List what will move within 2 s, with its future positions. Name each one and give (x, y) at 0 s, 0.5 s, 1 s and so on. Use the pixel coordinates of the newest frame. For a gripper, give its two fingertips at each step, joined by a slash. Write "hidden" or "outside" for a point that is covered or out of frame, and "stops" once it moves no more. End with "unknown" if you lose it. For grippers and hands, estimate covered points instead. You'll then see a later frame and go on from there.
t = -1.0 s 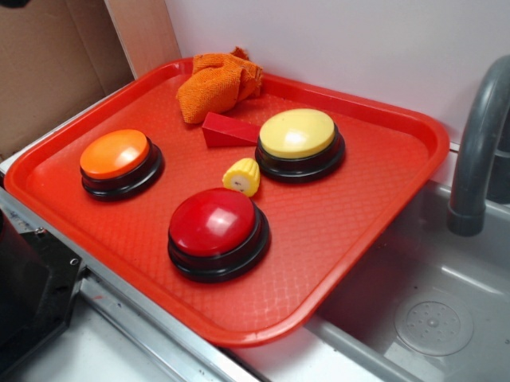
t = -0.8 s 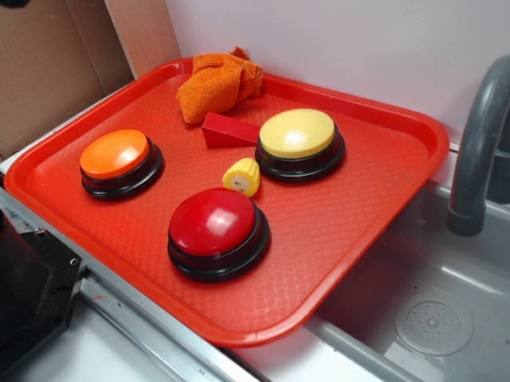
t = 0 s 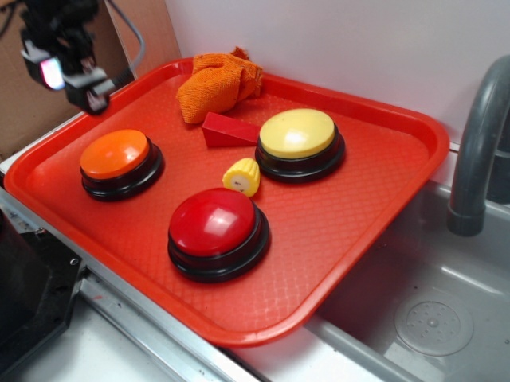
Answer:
orange push button: (122, 165) (118, 170) (105, 181) stops
robot's right gripper: (67, 92)/(102, 113) (128, 137)/(161, 160) (90, 102)/(122, 124) (57, 72)/(93, 93) (44, 52)/(80, 73)

